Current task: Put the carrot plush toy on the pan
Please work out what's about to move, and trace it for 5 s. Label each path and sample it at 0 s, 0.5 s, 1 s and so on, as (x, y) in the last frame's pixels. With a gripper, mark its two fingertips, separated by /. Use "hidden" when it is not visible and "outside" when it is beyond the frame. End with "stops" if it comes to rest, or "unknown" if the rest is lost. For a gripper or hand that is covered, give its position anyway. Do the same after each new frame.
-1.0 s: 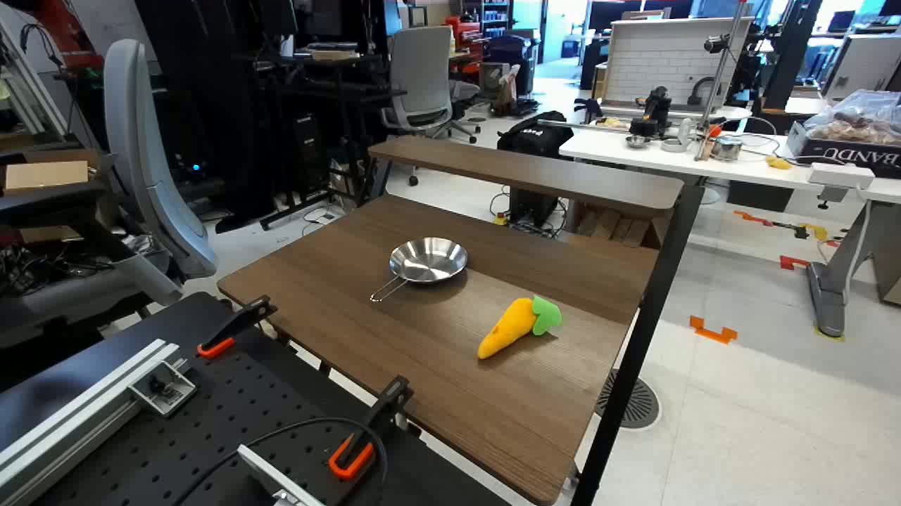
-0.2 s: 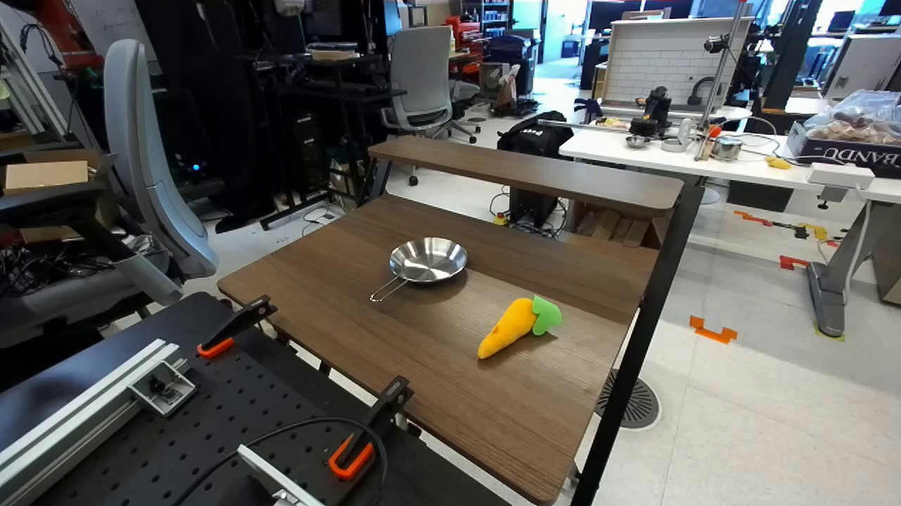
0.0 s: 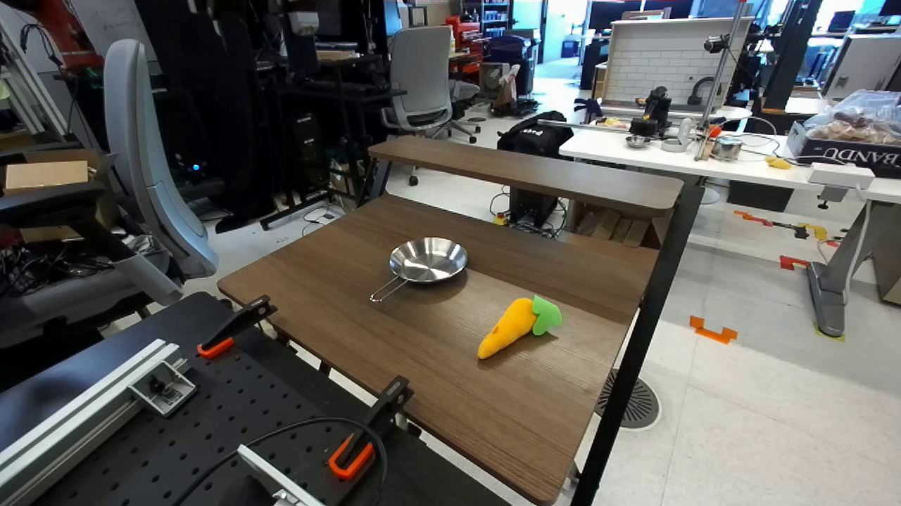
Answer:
orange carrot plush toy: (520, 323) (520, 323) (520, 323) (520, 323) (520, 323) (520, 323) (520, 323) (520, 323) (521, 323) (524, 305) (518, 265)
gripper: (308, 69)/(251, 68) (369, 131)/(311, 122) (443, 192)/(381, 178) (506, 237)/(438, 221) (547, 281)/(477, 261) (558, 307)/(492, 286) (548, 330)/(488, 309) (544, 344)/(486, 324) (526, 348)/(498, 337) (518, 331)/(511, 328) (514, 280)/(508, 279)

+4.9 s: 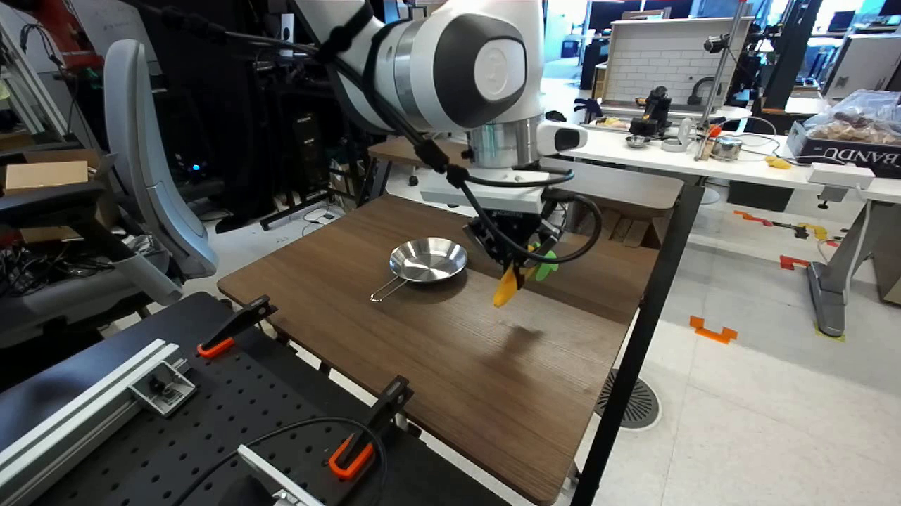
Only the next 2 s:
orange carrot plush toy: (524, 271) (483, 229) (443, 222) (434, 240) (424, 259)
gripper: (517, 288)/(511, 286) (480, 240)/(474, 239) (443, 232)/(438, 232) (431, 236)/(413, 236) (443, 234)/(399, 234)

